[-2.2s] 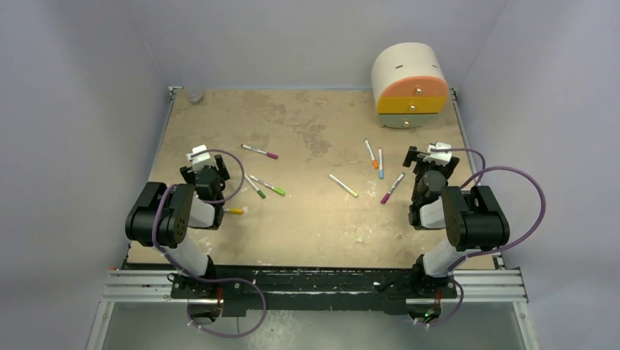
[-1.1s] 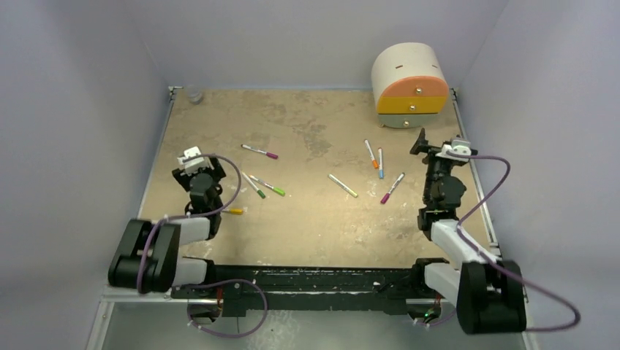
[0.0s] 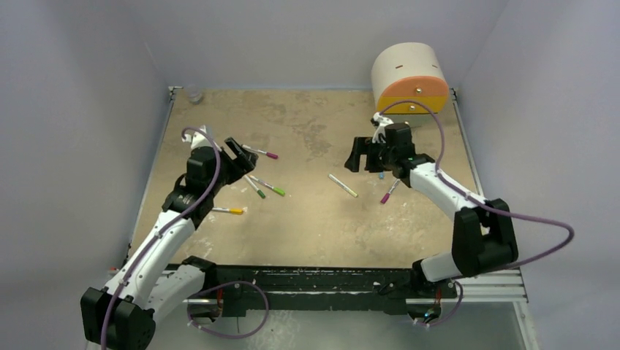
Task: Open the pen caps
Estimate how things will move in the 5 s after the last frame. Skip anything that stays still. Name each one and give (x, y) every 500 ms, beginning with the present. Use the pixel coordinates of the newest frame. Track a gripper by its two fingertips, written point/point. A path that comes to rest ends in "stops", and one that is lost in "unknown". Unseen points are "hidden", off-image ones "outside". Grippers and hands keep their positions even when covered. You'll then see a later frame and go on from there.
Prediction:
white pen body (yellow pen): (341, 184) (341, 184) (340, 187) (339, 190) (334, 189) (318, 172) (306, 153) (303, 145) (305, 145) (312, 151) (320, 158)
pale yellow pen cap: (354, 193) (354, 193) (350, 197) (347, 201) (340, 202) (324, 187) (310, 170) (305, 164) (309, 163) (315, 169) (320, 177)
robot's left gripper: (237, 166)/(256, 155) (251, 181)/(269, 171) (242, 197)/(261, 188) (246, 204)/(264, 193) (252, 197)/(271, 185) (267, 175)/(282, 162) (281, 164)/(293, 150) (303, 168)/(314, 157) (311, 163)/(312, 162) (315, 165)/(316, 164) (321, 174)/(322, 173)
robot's right gripper: (347, 164)/(368, 163) (340, 169)/(355, 167) (338, 182)/(347, 179) (334, 180)/(338, 178) (333, 188)/(333, 188) (315, 167)/(316, 167) (304, 144)/(304, 144) (301, 137)/(301, 137) (303, 137)/(303, 138) (308, 140)/(308, 140) (328, 131)/(328, 131)

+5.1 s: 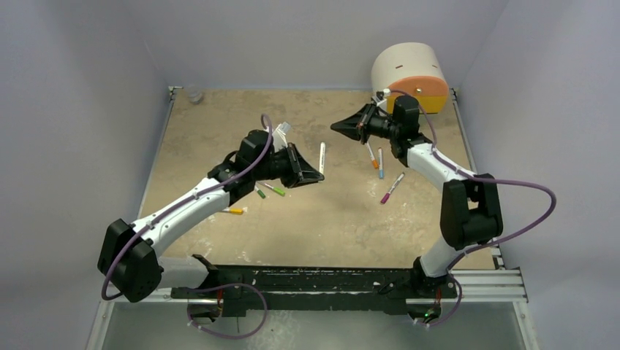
white pen body (yellow pen): (322, 160) (322, 166) (327, 161) (330, 152) (334, 140) (345, 135) (336, 164) (324, 184) (321, 187) (319, 191) (319, 191)
robot's left gripper: (322, 178)/(323, 177) (320, 184)/(321, 184) (326, 179)/(327, 178) (330, 174)/(331, 173) (330, 175)/(331, 174) (319, 204)/(321, 204) (304, 186)/(306, 186) (310, 184)/(311, 184) (309, 181)/(311, 181) (308, 186)/(309, 185) (308, 189)/(310, 189)
robot's right gripper: (331, 127)/(331, 127) (334, 116)/(339, 127) (325, 148)/(332, 155) (323, 160)/(323, 160) (327, 141)/(328, 142) (339, 122)/(339, 123) (331, 167)/(333, 168) (319, 186)/(320, 186) (317, 191)/(322, 192) (318, 192)/(324, 193) (323, 172)/(331, 173)

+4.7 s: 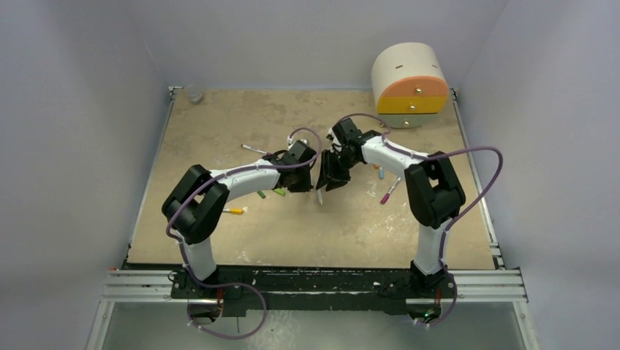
white pen body (blue pen): (381, 161) (381, 161) hidden (381, 161) (381, 161) (381, 161) (381, 161) (381, 161) (382, 161) (381, 162) (358, 138)
blue pen cap: (381, 174) (381, 174) hidden (381, 174) (381, 174) (381, 174) (381, 174) (381, 174) (382, 174) (380, 175) (358, 154)
robot's left gripper: (307, 189)/(308, 189) (310, 186)/(311, 186) (307, 185)/(314, 185) (299, 171)/(315, 170) (294, 165)/(313, 163) (289, 168)/(310, 166) (289, 169)/(310, 167) (289, 170)/(311, 168) (289, 170)/(311, 168) (289, 171)/(311, 169) (313, 168)/(332, 165)
robot's right gripper: (318, 188)/(325, 189) (342, 172)/(351, 175) (350, 175)/(361, 178) (378, 162)/(388, 166) (385, 144)/(393, 146) (385, 152)/(394, 154) (378, 156)/(386, 158) (379, 157)/(387, 158) (379, 164)/(385, 165) (380, 166)/(382, 167) (364, 134)/(366, 134)

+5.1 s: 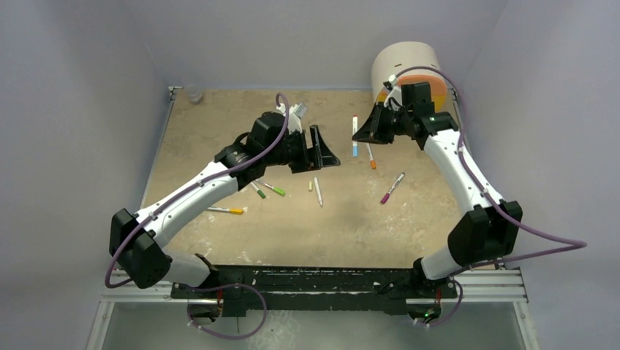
white pen body (blue pen): (355, 133) (334, 132) (335, 129) (336, 129) (337, 130) (345, 115) (351, 109) (335, 163) (327, 180) (324, 188) (324, 188)
robot's left gripper: (321, 165)/(339, 161) (337, 156)/(352, 151) (342, 155)/(347, 153) (345, 155)/(347, 154) (347, 157)/(348, 156) (343, 176)/(345, 175) (316, 206)/(318, 205) (292, 193)/(295, 192) (286, 188)/(289, 187) stops
robot's right gripper: (354, 138)/(355, 138) (334, 137)/(335, 138) (333, 134)/(334, 135) (333, 134)/(335, 138) (334, 137)/(335, 138) (335, 126)/(335, 127) (348, 99)/(349, 100) (338, 175)/(340, 175) (327, 186)/(329, 186) (323, 192)/(325, 192) (323, 193)/(326, 193)

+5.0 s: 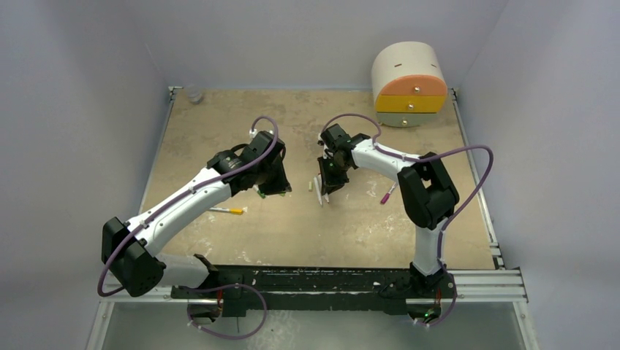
robot's left gripper: (287, 189)/(290, 188) (287, 189)/(290, 188) (299, 188)/(301, 187) (306, 185)/(308, 185) (304, 188)/(307, 188) (302, 190)/(307, 190) (302, 188)/(308, 188) (296, 167)/(312, 167) (286, 169)/(304, 168) stops
robot's right gripper: (323, 193)/(326, 193) (322, 193)/(326, 192) (327, 184)/(333, 184) (350, 180)/(357, 180) (352, 182)/(359, 183) (351, 183)/(358, 183) (351, 183)/(358, 184) (376, 154)/(386, 157) (372, 141)/(380, 143) (369, 147)/(377, 148) (370, 154)/(374, 154)

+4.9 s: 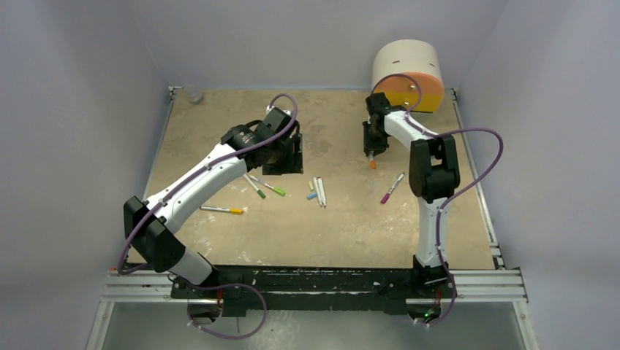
white pen body (orange pen): (370, 153) (365, 154) (341, 128) (323, 127) (323, 125) (324, 129) (347, 84) (344, 139) (340, 170) (338, 180) (339, 181)
orange pen cap: (373, 164) (367, 166) (342, 145) hidden hidden hidden hidden hidden hidden hidden hidden
robot's left gripper: (283, 172)/(302, 171) (289, 170)/(309, 168) (311, 160)/(329, 156) (325, 152)/(340, 148) (331, 151)/(333, 151) (332, 156)/(334, 155) (328, 197)/(330, 197) (313, 193)/(315, 192) (298, 177)/(301, 177) stops
robot's right gripper: (369, 154)/(374, 154) (366, 155)/(366, 155) (342, 130)/(342, 130) (323, 129)/(323, 129) (321, 127)/(323, 129) (320, 135)/(320, 135) (338, 85)/(338, 86) (340, 143)/(340, 143) (341, 177)/(341, 177) (337, 183)/(338, 183) (338, 185)/(339, 185)

